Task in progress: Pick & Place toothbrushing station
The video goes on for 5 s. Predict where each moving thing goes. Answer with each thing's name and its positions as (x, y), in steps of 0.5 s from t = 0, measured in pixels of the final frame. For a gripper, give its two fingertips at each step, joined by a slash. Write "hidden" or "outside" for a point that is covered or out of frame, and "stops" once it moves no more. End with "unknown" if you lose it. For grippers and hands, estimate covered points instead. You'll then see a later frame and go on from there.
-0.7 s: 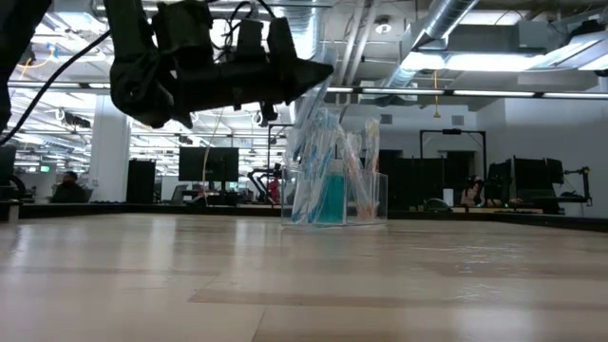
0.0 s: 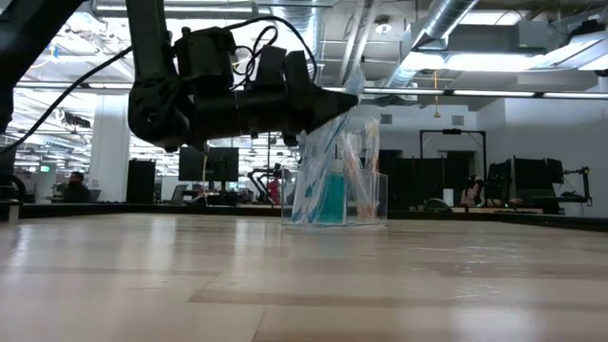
blue toothbrush in clear wrapper: (329, 142) (330, 148) (332, 155) stops
robot's left gripper: (355, 99)/(355, 99) (344, 120)/(344, 119) (342, 109)/(345, 100) (327, 69)/(329, 53) outside outside outside outside outside (163, 44)/(153, 24) (169, 77)/(162, 61)
robot's right gripper: outside outside outside outside outside outside outside outside outside (485, 30)/(472, 50) (470, 83)/(460, 103)

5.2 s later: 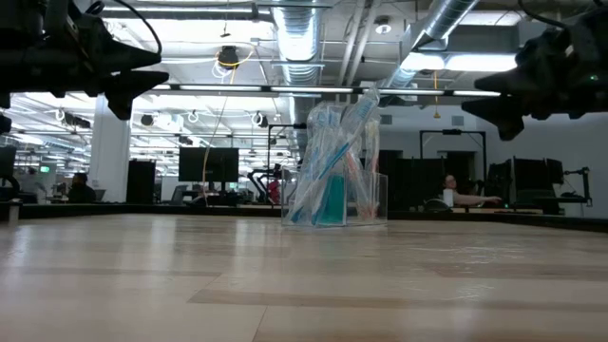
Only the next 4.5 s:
robot's left gripper: (169, 77)/(162, 61) (172, 89)/(166, 75) (174, 105)/(169, 92) (162, 65)/(151, 48) (154, 45)/(139, 25) stops

